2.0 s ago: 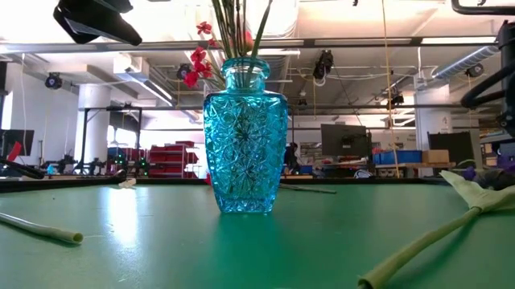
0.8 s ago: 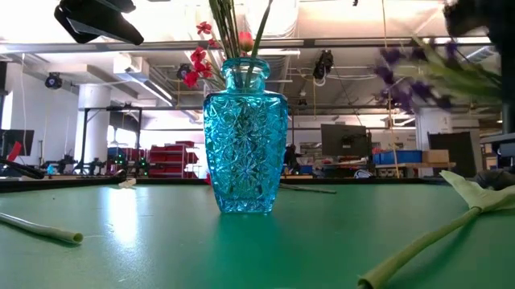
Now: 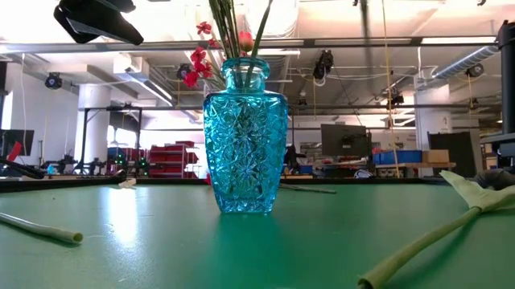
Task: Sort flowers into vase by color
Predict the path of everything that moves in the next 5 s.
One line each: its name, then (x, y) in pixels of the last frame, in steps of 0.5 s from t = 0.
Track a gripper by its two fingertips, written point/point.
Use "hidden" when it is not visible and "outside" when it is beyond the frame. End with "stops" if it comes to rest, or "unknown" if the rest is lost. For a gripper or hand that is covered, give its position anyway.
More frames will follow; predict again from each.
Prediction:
purple flower sprig: (364, 14) (308, 14) (270, 20) (262, 24) (252, 34) (254, 39) (256, 41) (259, 41) (265, 40) (269, 39) (272, 38)
robot's right gripper: outside outside outside outside outside outside outside outside outside/(281, 9) (300, 4)/(295, 36) (338, 32)/(330, 60)

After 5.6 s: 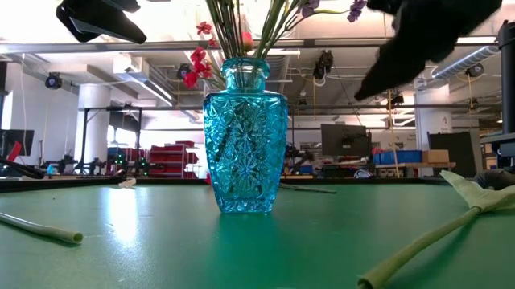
red flower sprig: (266, 182) (266, 182) (266, 182) (266, 182) (266, 182) (266, 182) (270, 181) (280, 178) (290, 175) (305, 174) (328, 178)
robot's left gripper: (143, 37)/(136, 10) (148, 36)/(143, 12) (152, 35)/(148, 13) (152, 36)/(148, 16) (152, 38)/(149, 18) (152, 39)/(150, 21) (151, 40)/(149, 23) (152, 40)/(150, 23) stops
robot's right gripper: (364, 86)/(358, 98) (346, 134)/(352, 141) (315, 129)/(325, 138) (314, 126)/(323, 134) (306, 139)/(315, 144) (287, 164)/(297, 168) (293, 185)/(303, 185) (303, 196)/(309, 194) (315, 181)/(315, 181) (339, 164)/(340, 164) (379, 162)/(381, 162)

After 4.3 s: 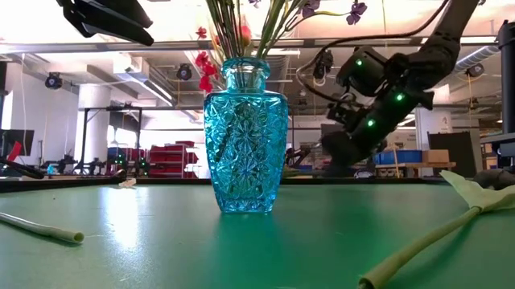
red flower sprig: (296, 173) (319, 176) (342, 180) (342, 180) (341, 180) (338, 175) (334, 162) (340, 80) (374, 22) hidden hidden
robot's left gripper: (152, 41)/(150, 25) (152, 41)/(150, 25) (154, 39)/(154, 24) (154, 39)/(154, 24) (154, 39)/(154, 24) (154, 39)/(154, 24) (155, 20)/(153, 1) outside outside outside outside
robot's right gripper: (329, 169)/(330, 169) (365, 163)/(366, 163) (375, 157)/(382, 158) (332, 157)/(342, 157) (328, 188)/(338, 185) (330, 185)/(334, 185) (334, 162)/(335, 162) (344, 82)/(345, 82) outside/(346, 1) outside outside

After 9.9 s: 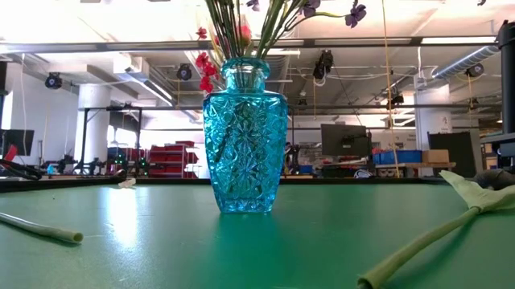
red flower sprig: hidden hidden hidden (301, 29) (297, 38) (282, 34) (274, 36) (269, 40) (267, 43) (265, 48) (264, 54)
robot's left gripper: outside outside outside outside (183, 24)/(186, 16) (181, 51)/(184, 43) stops
robot's right gripper: outside outside outside (298, 38)/(298, 38) (297, 50)/(297, 50) (280, 40)/(280, 40) (274, 50)/(274, 50) (266, 56)/(266, 56) (264, 61)/(264, 61) (262, 63)/(262, 63) (260, 65)/(260, 67)

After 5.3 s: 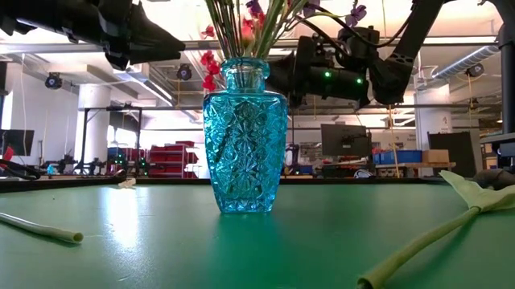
purple flower sprig: (275, 36) (275, 36) (275, 36) (273, 35) (267, 34) stops
red flower sprig: (262, 58) (263, 66) (264, 72) stops
robot's left gripper: (181, 54)/(184, 47) (181, 54)/(184, 47) (181, 55)/(184, 48) (179, 53)/(183, 45) (160, 51)/(162, 44) (96, 80)/(85, 66) (7, 108)/outside outside (64, 53)/(17, 19) outside outside
robot's right gripper: (259, 67)/(260, 74) (257, 84)/(258, 94) (258, 93)/(260, 104) (271, 93)/(273, 106) (300, 94)/(303, 105) (329, 106)/(333, 117) (352, 117)/(358, 130) (418, 127)/(417, 143) (455, 105)/(441, 126) outside/(488, 107) outside/(487, 93)

